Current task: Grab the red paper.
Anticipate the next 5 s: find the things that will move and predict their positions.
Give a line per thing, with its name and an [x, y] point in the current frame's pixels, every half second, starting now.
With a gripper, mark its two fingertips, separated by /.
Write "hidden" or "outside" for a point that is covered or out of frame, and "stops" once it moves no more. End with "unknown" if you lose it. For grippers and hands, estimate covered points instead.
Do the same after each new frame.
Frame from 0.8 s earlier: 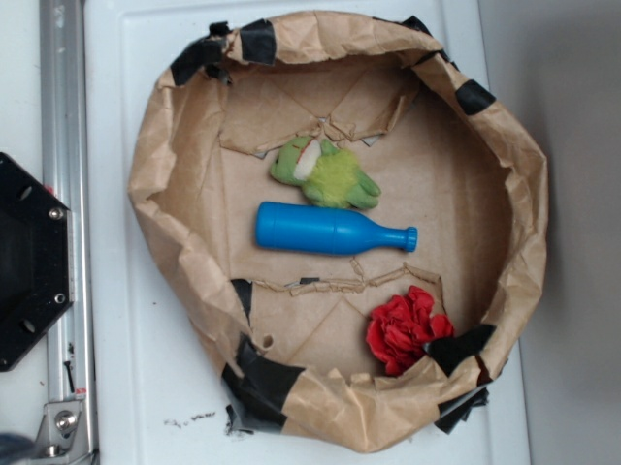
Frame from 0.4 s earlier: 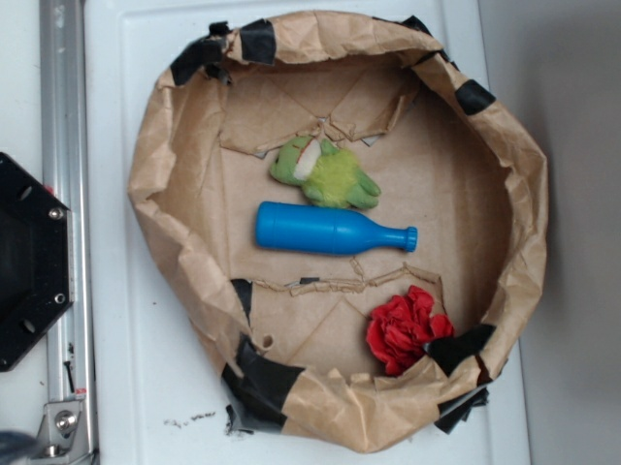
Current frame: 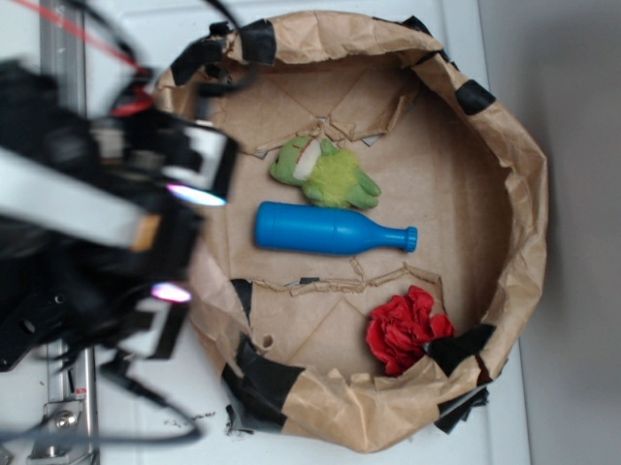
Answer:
crumpled red paper: [409, 330] [409, 330] [409, 330] [409, 330] [409, 330] [411, 357] [422, 350] [399, 349] [389, 349] [389, 349] hidden
black robot gripper: [221, 200]/[188, 295] [316, 201]/[273, 279] [411, 201]/[357, 264] [422, 188]/[358, 242] [443, 312]/[365, 347] [449, 348]/[378, 377] [454, 335]/[387, 363] [421, 263]/[354, 306] [407, 227]/[344, 284] [429, 292]/[351, 333] [441, 357]/[359, 386]

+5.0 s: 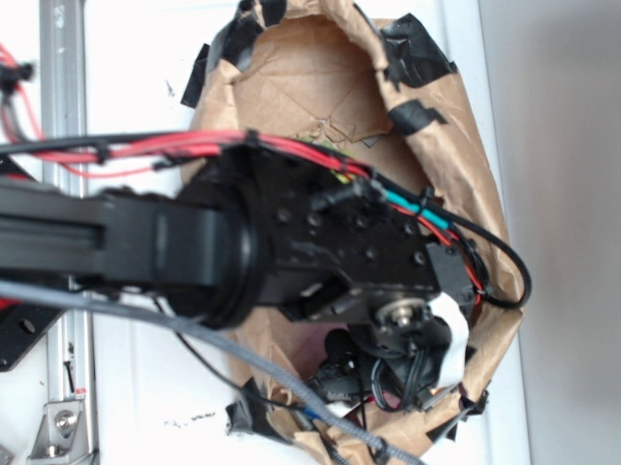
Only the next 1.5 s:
crumpled red paper: hidden [393, 370] [386, 315] [370, 223]
black robot gripper: [441, 357]/[359, 386] [423, 360]/[374, 382] [402, 298]/[364, 324] [388, 206]/[348, 235]

